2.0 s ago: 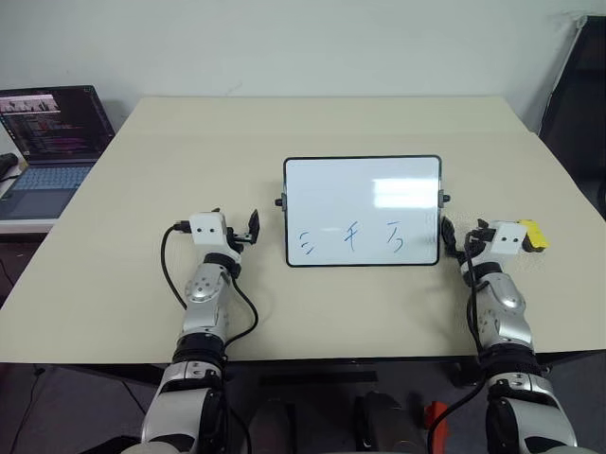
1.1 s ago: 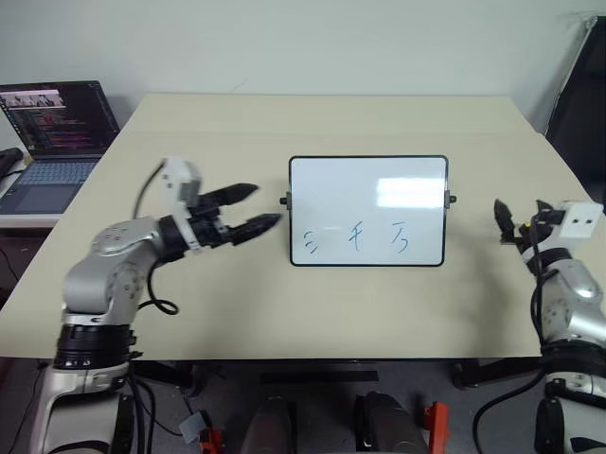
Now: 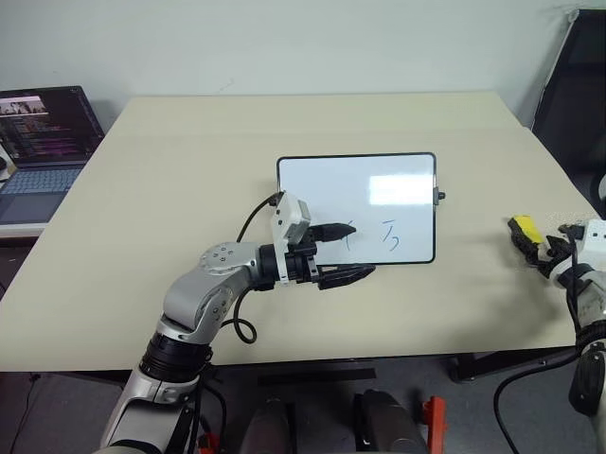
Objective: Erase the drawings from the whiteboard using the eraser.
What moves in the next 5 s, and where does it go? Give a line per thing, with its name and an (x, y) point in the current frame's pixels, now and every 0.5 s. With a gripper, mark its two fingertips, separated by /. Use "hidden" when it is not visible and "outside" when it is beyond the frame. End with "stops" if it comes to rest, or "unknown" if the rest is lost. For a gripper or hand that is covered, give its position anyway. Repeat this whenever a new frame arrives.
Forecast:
yellow and black eraser: (526, 231) (523, 230) (554, 207) (333, 168) (313, 215) (314, 238) (325, 211) (341, 235) (415, 234) (414, 226) (414, 218)
left gripper: (357, 230)/(376, 268) (356, 230)/(376, 268) (336, 222)/(356, 259) (268, 231)/(291, 257) (257, 239)/(282, 265) (251, 240)/(276, 267) (250, 240)/(275, 268) (255, 235)/(278, 265) (254, 218)/(277, 251) (256, 217)/(278, 251) (258, 216)/(279, 250)
right gripper: (512, 233)/(546, 236) (514, 236)/(530, 232) (547, 216)/(562, 212) (327, 182)/(346, 168) (313, 227)/(325, 209) (317, 249)/(323, 231) (329, 220)/(333, 204) (345, 245)/(350, 228) (413, 245)/(426, 227) (412, 237)/(426, 220) (412, 229)/(426, 212)

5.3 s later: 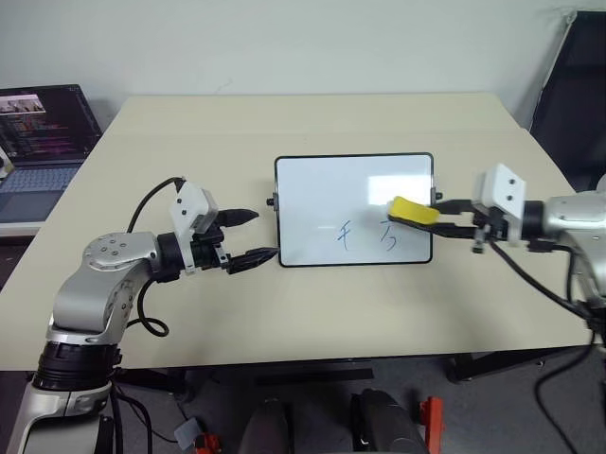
yellow and black eraser: (414, 213) (369, 219) (357, 229) (379, 214) (366, 256) (369, 234) (413, 231) (467, 237) (475, 239) (428, 200) (398, 236)
left gripper: (259, 215)/(280, 250) (263, 221)/(283, 255) (264, 227)/(284, 260) (264, 228)/(283, 260) (266, 226)/(285, 258) (267, 225)/(287, 258) (260, 219)/(280, 253) (252, 211)/(272, 246) (251, 211)/(272, 246) (259, 214)/(279, 248) (259, 215)/(279, 250)
right gripper: (412, 224)/(426, 207) (369, 231)/(381, 215) (360, 240)/(369, 225) (381, 225)/(391, 211) (368, 266)/(377, 251) (371, 244)/(379, 230) (414, 243)/(425, 228) (467, 250)/(481, 234) (474, 252)/(489, 236) (426, 213)/(442, 199) (398, 249)/(410, 235)

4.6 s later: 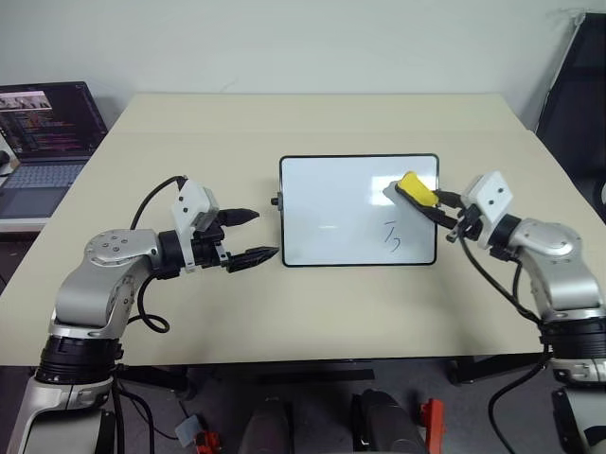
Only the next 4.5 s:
yellow and black eraser: (417, 190) (393, 248) (397, 232) (380, 242) (402, 250) (450, 242) (498, 234) (511, 235) (516, 238) (522, 241)
left gripper: (260, 215)/(280, 249) (259, 215)/(279, 250) (259, 213)/(279, 248) (259, 213)/(279, 248) (290, 220)/(308, 256) (336, 228)/(352, 267) (381, 236)/(396, 279) (385, 232)/(399, 276) (379, 223)/(394, 266) (374, 213)/(390, 256)
right gripper: (414, 203)/(431, 190) (394, 260)/(405, 246) (398, 243)/(408, 229) (384, 253)/(393, 239) (403, 260)/(413, 249) (448, 252)/(461, 243) (493, 245)/(509, 238) (502, 246)/(523, 239) (502, 251)/(529, 241) (502, 256)/(536, 243)

